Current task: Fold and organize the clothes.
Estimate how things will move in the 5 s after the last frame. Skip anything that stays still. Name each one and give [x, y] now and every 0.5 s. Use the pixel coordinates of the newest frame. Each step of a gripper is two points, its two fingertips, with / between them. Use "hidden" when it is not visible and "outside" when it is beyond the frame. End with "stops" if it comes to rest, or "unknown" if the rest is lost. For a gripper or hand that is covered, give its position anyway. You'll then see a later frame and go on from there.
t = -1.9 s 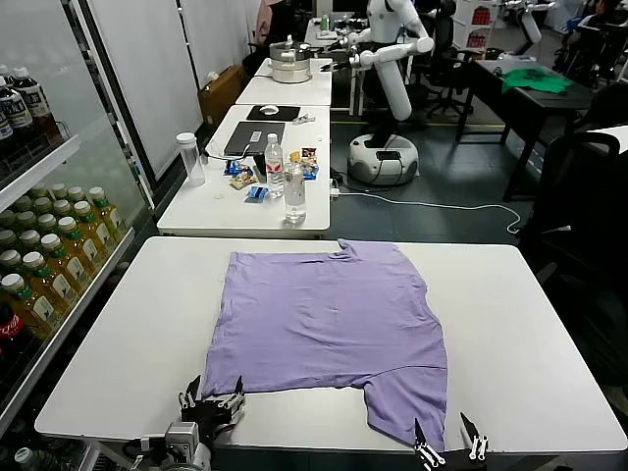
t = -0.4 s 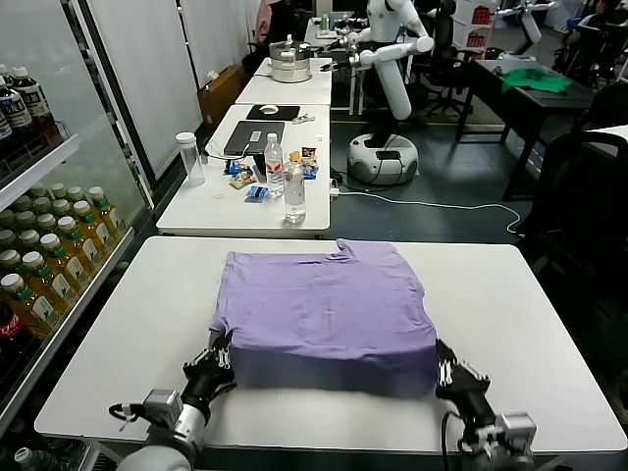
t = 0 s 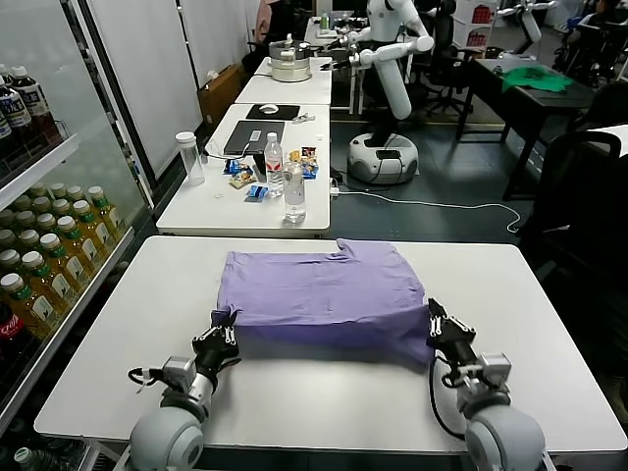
purple t-shirt: [328, 299] [328, 299] [328, 299] [328, 299] [328, 298] [329, 303] [334, 325] [341, 345] stops
robot's left gripper: [232, 312]/[235, 312] [217, 304]/[238, 306] [208, 325]/[245, 326] [215, 323]/[239, 323] [228, 321]/[231, 321] [229, 325]/[232, 325] [227, 353]/[230, 353] [215, 364]/[231, 363] [198, 322]/[234, 320] [212, 288]/[246, 286] [217, 289]/[250, 287]
robot's right gripper: [422, 294]/[418, 295] [440, 301]/[415, 305] [464, 339]/[425, 342] [437, 347]/[416, 347] [421, 346]/[419, 346] [429, 352]/[426, 352] [453, 390]/[450, 390] [475, 367]/[451, 369] [457, 303]/[419, 304] [419, 260]/[386, 262] [409, 264]/[379, 265]

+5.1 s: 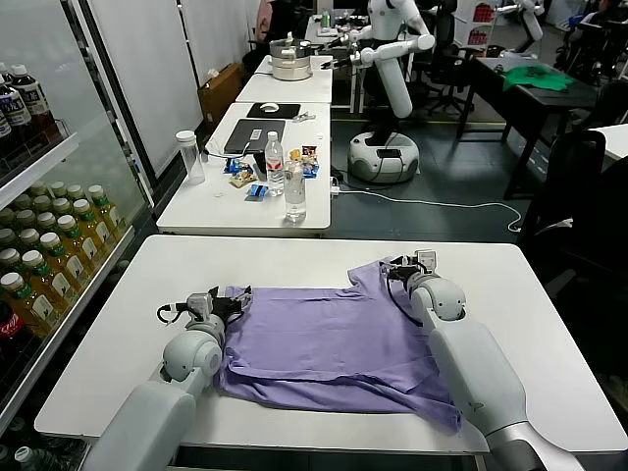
purple t-shirt: [341, 345] [341, 346] [341, 346] [341, 345] [340, 354] [342, 364] [343, 370] [341, 370] [331, 367] [290, 362] [218, 349]
robot's left gripper: [217, 290]/[249, 289] [234, 302]/[247, 301] [236, 295]/[238, 295] [228, 292]/[230, 292] [228, 310]/[230, 310] [231, 333]/[235, 333] [213, 337]/[238, 337] [204, 354]/[240, 351] [216, 363]/[228, 361] [167, 339]/[170, 338] [121, 294]/[124, 293]
robot's right gripper: [408, 267]/[379, 268] [397, 275]/[385, 275] [393, 273]/[390, 273] [407, 269]/[405, 269] [432, 291]/[429, 291] [442, 316]/[436, 316] [458, 329]/[428, 330] [464, 340]/[424, 342] [465, 339]/[425, 341] [468, 333]/[428, 335] [471, 334]/[430, 336]

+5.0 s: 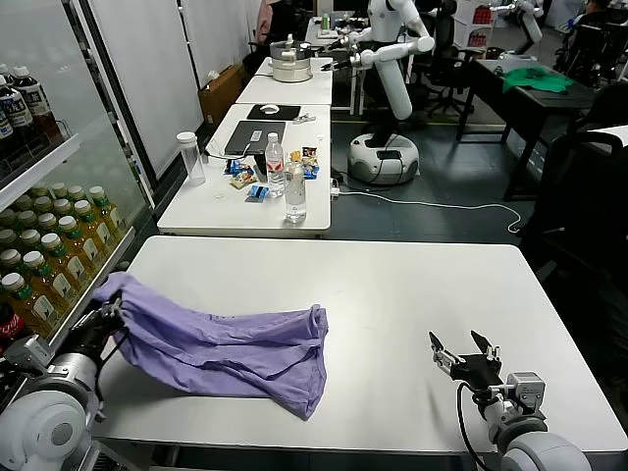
purple t-shirt: [218, 349] [251, 352] [268, 356] [274, 358] [274, 358] [275, 358] [273, 357] [251, 349] [189, 325] [200, 325] [252, 336]
robot's left gripper: [121, 294]/[124, 293] [222, 292]/[224, 290] [289, 309]/[295, 306] [286, 317]/[307, 308] [218, 330]/[252, 323] [210, 344]/[242, 340] [219, 340]/[228, 338] [203, 322]/[204, 321] [126, 267]/[128, 266] [217, 277]/[219, 276] [300, 304]/[311, 304]
robot's right gripper: [471, 334]/[430, 336] [472, 336]/[431, 338] [470, 336]/[430, 337] [467, 334]/[427, 335] [469, 332]/[429, 333] [471, 329]/[431, 330] [474, 330]/[433, 331] [473, 329]/[433, 330] [468, 326]/[428, 327] [470, 324]/[429, 325] [473, 320]/[432, 321]

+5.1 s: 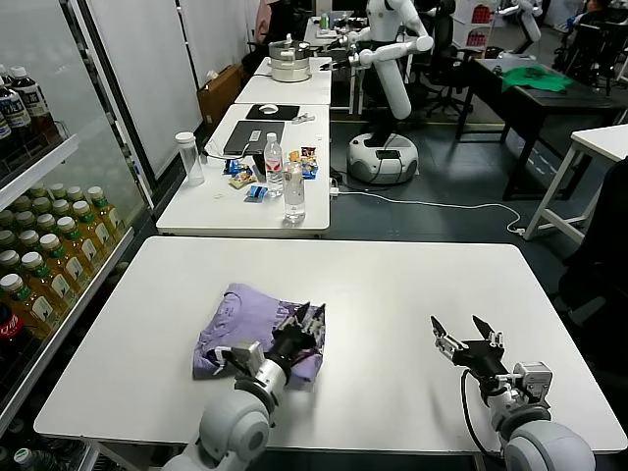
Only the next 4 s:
purple t-shirt: [262, 339] [262, 339] [262, 339] [262, 339] [276, 334] [327, 321] [357, 318] stops
robot's left gripper: [307, 306]/[322, 307] [262, 305]/[299, 306] [183, 307]/[223, 301] [162, 309]/[203, 300] [160, 309]/[202, 301] [167, 311]/[208, 304] [183, 314]/[223, 308] [190, 311]/[232, 308] [183, 310]/[226, 309]
robot's right gripper: [472, 319]/[431, 320] [431, 316]/[392, 318] [361, 331]/[324, 335] [326, 341]/[292, 345] [330, 335]/[317, 337] [380, 308]/[377, 309] [438, 289]/[417, 292] [472, 298]/[429, 305] [475, 305]/[431, 313]

